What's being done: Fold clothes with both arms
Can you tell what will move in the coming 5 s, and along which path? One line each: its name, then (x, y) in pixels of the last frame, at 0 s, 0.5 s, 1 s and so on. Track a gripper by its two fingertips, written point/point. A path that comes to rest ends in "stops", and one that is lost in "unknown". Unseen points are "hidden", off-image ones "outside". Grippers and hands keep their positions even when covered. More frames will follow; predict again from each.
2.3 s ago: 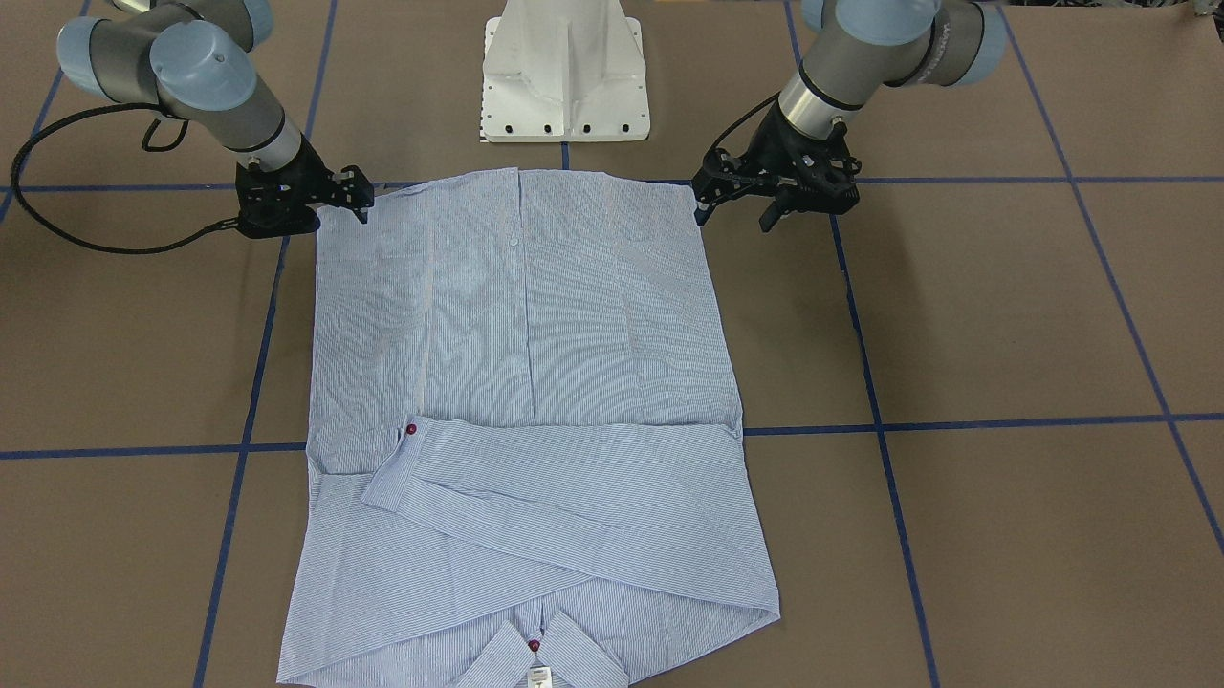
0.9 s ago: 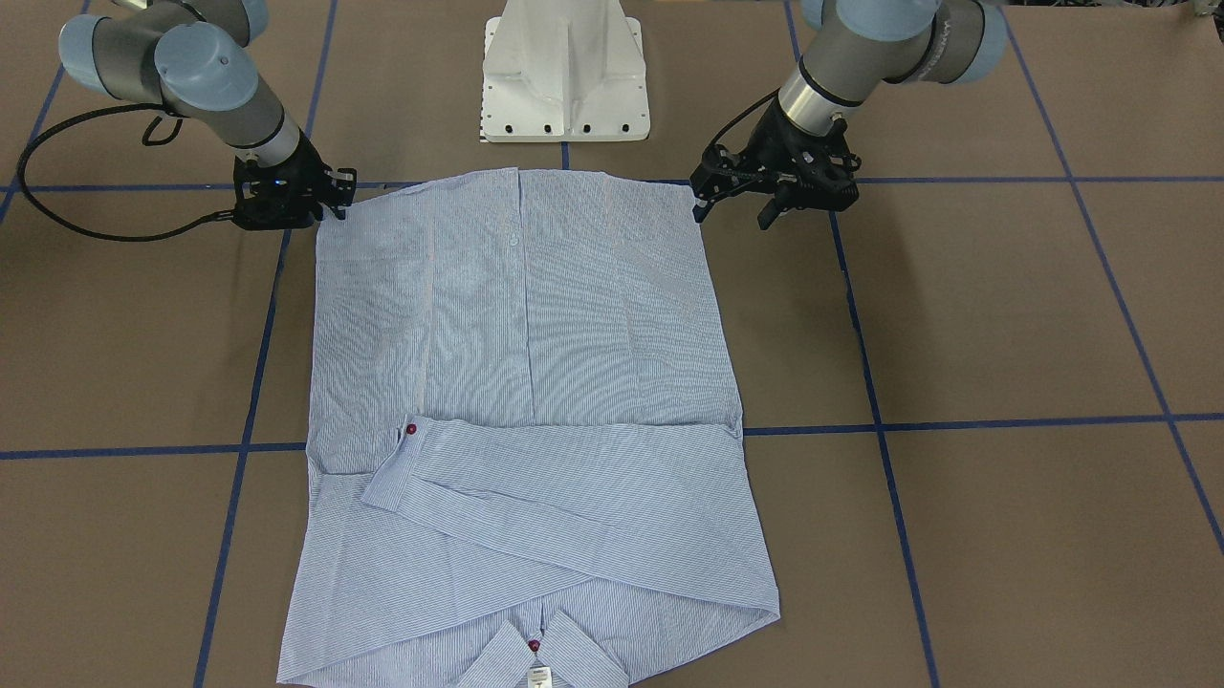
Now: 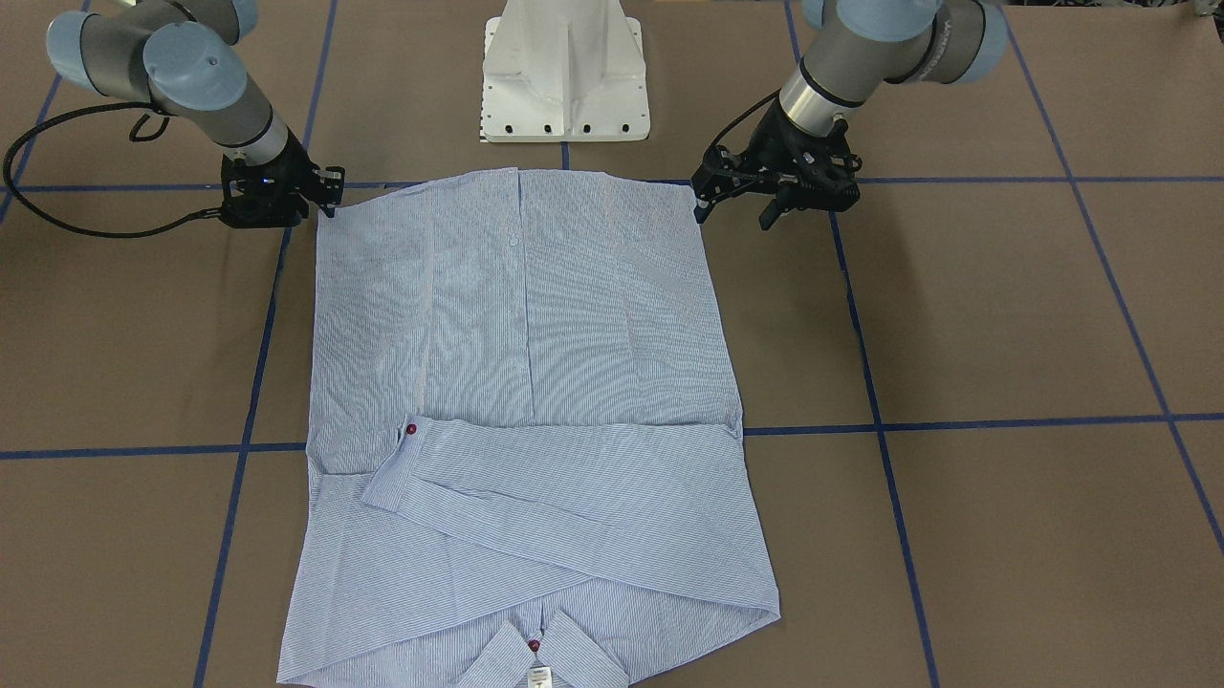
robot's right gripper: (332, 213)/(309, 214) (334, 211)/(311, 212) (339, 209)/(316, 210) (345, 208)/(311, 209) (344, 208)/(311, 210) (338, 209)/(316, 210) (328, 210)/(326, 210) (327, 208)/(327, 208) (342, 207)/(309, 208) (356, 202)/(297, 205) (355, 203)/(302, 205)

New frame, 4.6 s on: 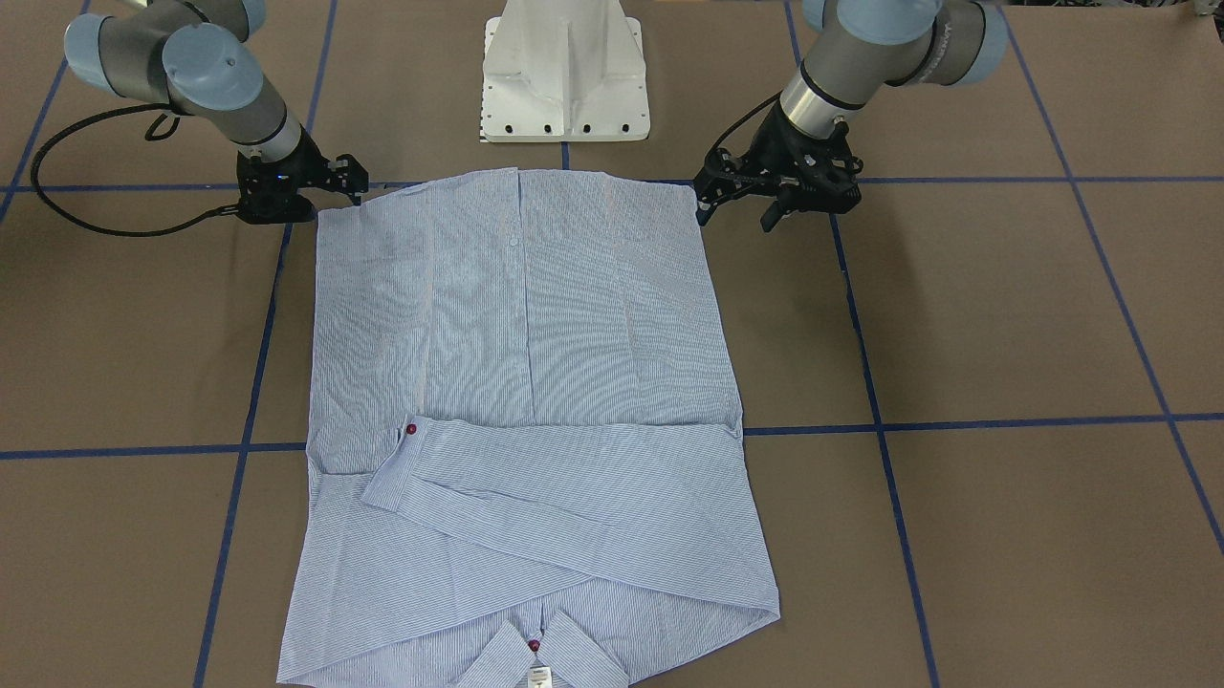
robot's left gripper: (760, 229)/(701, 222) (760, 229)/(700, 222) (760, 229)/(701, 223) (760, 229)/(701, 223) (761, 229)/(702, 223) (761, 229)/(702, 223) (763, 229)/(704, 223) (764, 230)/(705, 224) (760, 229)/(702, 225) (717, 191)/(664, 194) (707, 177)/(657, 188)
robot's right gripper: (357, 202)/(297, 205) (356, 202)/(304, 205) (357, 201)/(305, 203) (354, 205)/(302, 207) (356, 212)/(306, 214) (355, 215)/(312, 216) (348, 215)/(325, 216) (341, 213)/(337, 213) (345, 211)/(343, 211) (355, 212)/(353, 212) (354, 214)/(352, 215)

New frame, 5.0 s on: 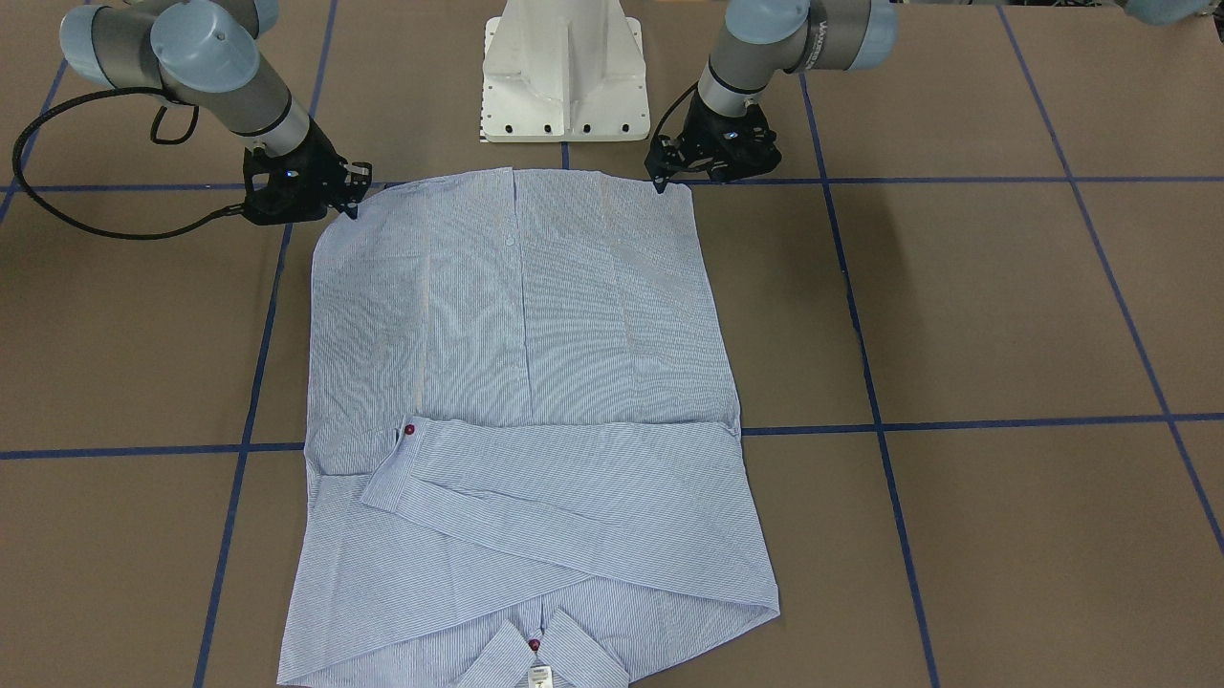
light blue striped shirt: (526, 438) (526, 438) (526, 438) (526, 438) (526, 438) (530, 425) (534, 413) (531, 359) (535, 318) (542, 291) (545, 320)
robot's left gripper: (708, 178)/(657, 188) (705, 190)/(664, 199) (698, 198)/(673, 204) (693, 200)/(679, 203) (684, 199)/(684, 199) (687, 195)/(687, 195) (699, 161)/(698, 161) (697, 109)/(697, 109) (701, 40)/(701, 40) (703, 53)/(702, 53) (727, 101)/(727, 101)
robot's right gripper: (354, 214)/(352, 215) (352, 216)/(351, 216) (352, 217)/(350, 217) (351, 217)/(349, 217) (350, 217)/(349, 217) (351, 216)/(349, 217) (351, 186)/(349, 186) (327, 108)/(325, 109) (320, 63)/(318, 64) (336, 91)/(334, 91) (318, 151)/(316, 152)

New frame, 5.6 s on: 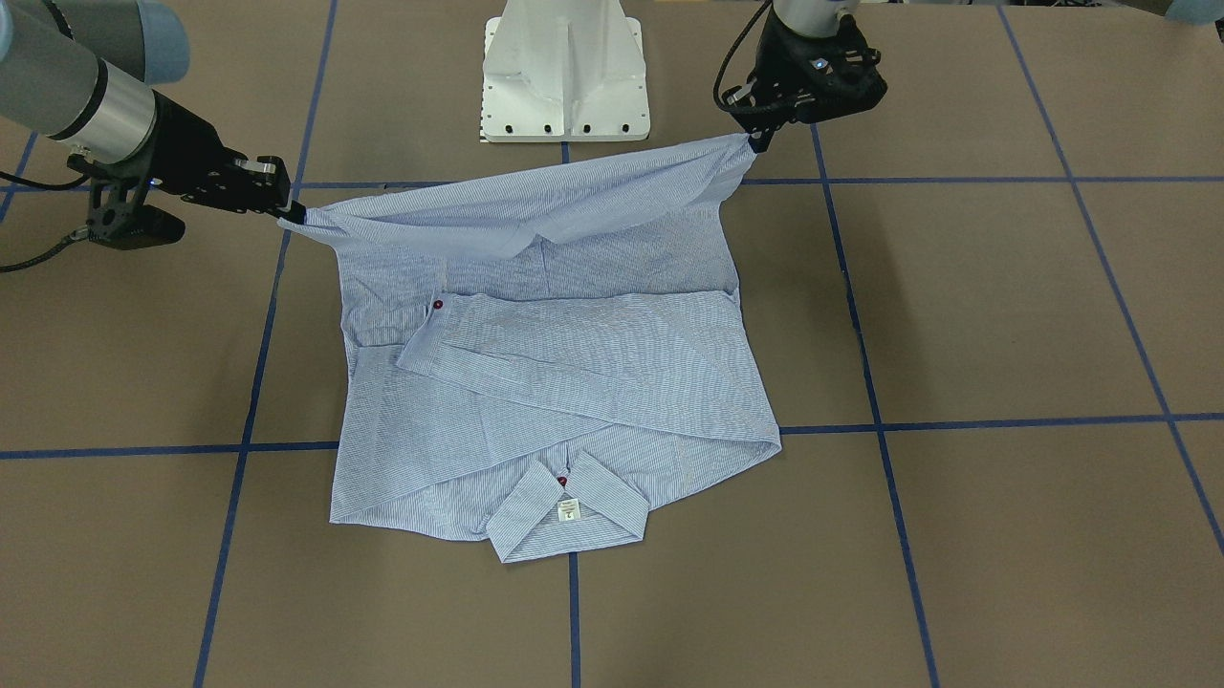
light blue striped shirt: (549, 354) (551, 381) (553, 390) (554, 398) (557, 403) (560, 406) stops
robot's left gripper: (755, 149)/(755, 149) (743, 204)/(743, 204) (774, 244)/(773, 244) (772, 323)/(772, 323) (790, 371)/(790, 371) (800, 438)/(800, 438) (811, 448)/(811, 448) (812, 448)/(811, 448) (818, 445)/(801, 452) (850, 426)/(793, 446) (865, 366)/(800, 386)
robot's right gripper: (303, 218)/(301, 218) (333, 274)/(331, 274) (319, 333)/(318, 333) (335, 395)/(333, 395) (345, 455)/(343, 455) (338, 487)/(336, 487) (351, 490)/(349, 490) (348, 489)/(346, 488) (351, 494)/(345, 493) (355, 497)/(295, 485) (370, 401)/(309, 391)

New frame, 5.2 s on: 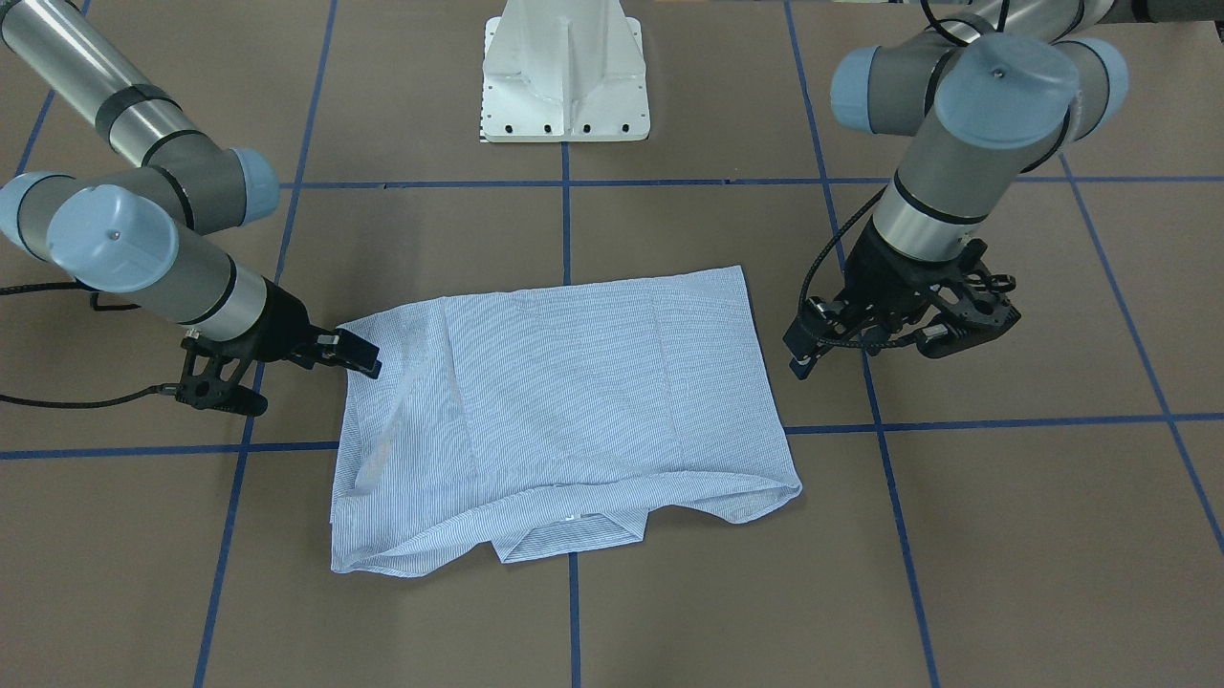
light blue striped shirt: (562, 415) (562, 415) (562, 415) (562, 415) (537, 397) (442, 332) (423, 304) (419, 284) (415, 264) stops
robot's left gripper: (865, 354)/(799, 374) (862, 340)/(796, 359) (861, 338)/(795, 356) (862, 337)/(796, 356) (863, 337)/(797, 356) (863, 337)/(797, 356) (862, 336)/(796, 356) (859, 326)/(794, 344) (766, 266)/(700, 272) (653, 184)/(595, 188) (642, 218)/(591, 225)
robot's right gripper: (376, 374)/(316, 366) (381, 349)/(322, 342) (386, 340)/(338, 334) (366, 323)/(364, 323) (357, 308)/(356, 308) (277, 182)/(277, 182) (289, 93)/(289, 93) (329, 48)/(317, 55) (357, 73)/(315, 105) (321, 149)/(272, 183) (312, 174)/(261, 208)

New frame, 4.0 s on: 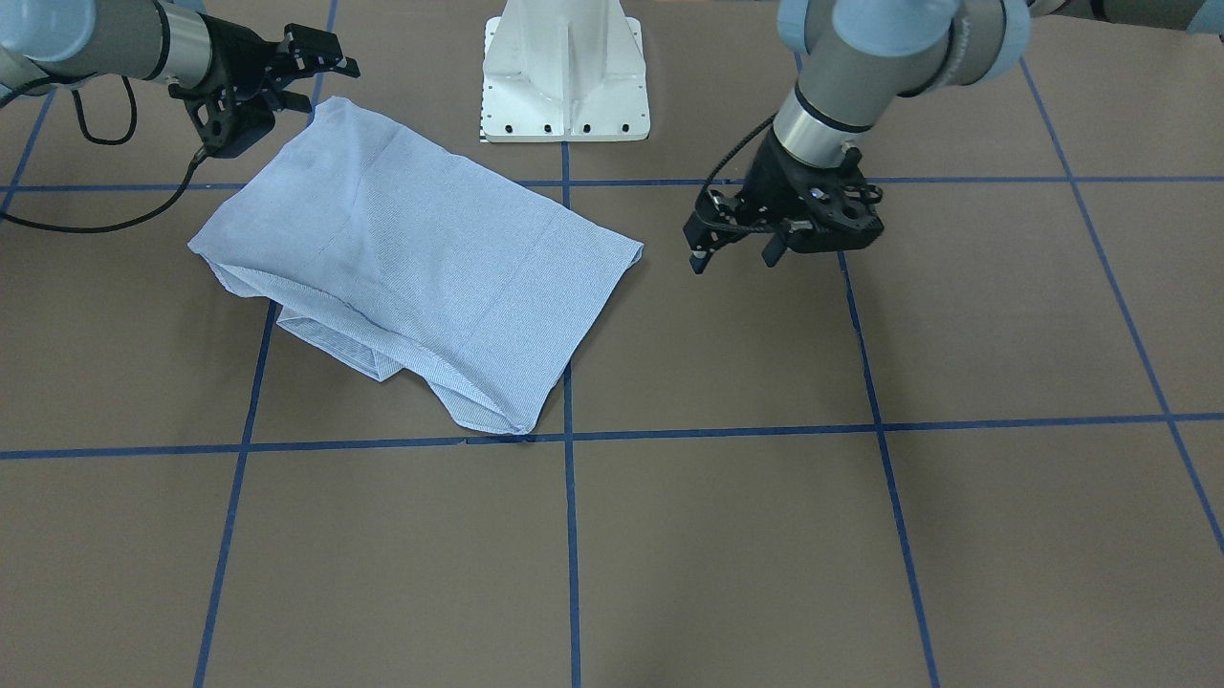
light blue striped shirt: (415, 264) (415, 264) (415, 264) (415, 264) (415, 264) (415, 264) (415, 264) (420, 270) (468, 312) (493, 353) (506, 394)
robot's left gripper: (761, 262)/(695, 268) (652, 183)/(593, 188) (642, 219)/(591, 226) (640, 230)/(597, 236) (644, 243)/(607, 250) (649, 253)/(613, 259) (639, 254)/(617, 259) (630, 260)/(629, 260) (664, 336)/(663, 336) (660, 472)/(659, 473) (639, 548)/(638, 548)
robot's right gripper: (356, 76)/(314, 108) (320, 150)/(271, 184) (312, 174)/(261, 208) (311, 179)/(260, 213) (310, 182)/(259, 214) (309, 183)/(258, 216) (307, 187)/(256, 219) (301, 191)/(250, 222) (286, 191)/(235, 223) (277, 195)/(226, 227) (273, 198)/(222, 229)

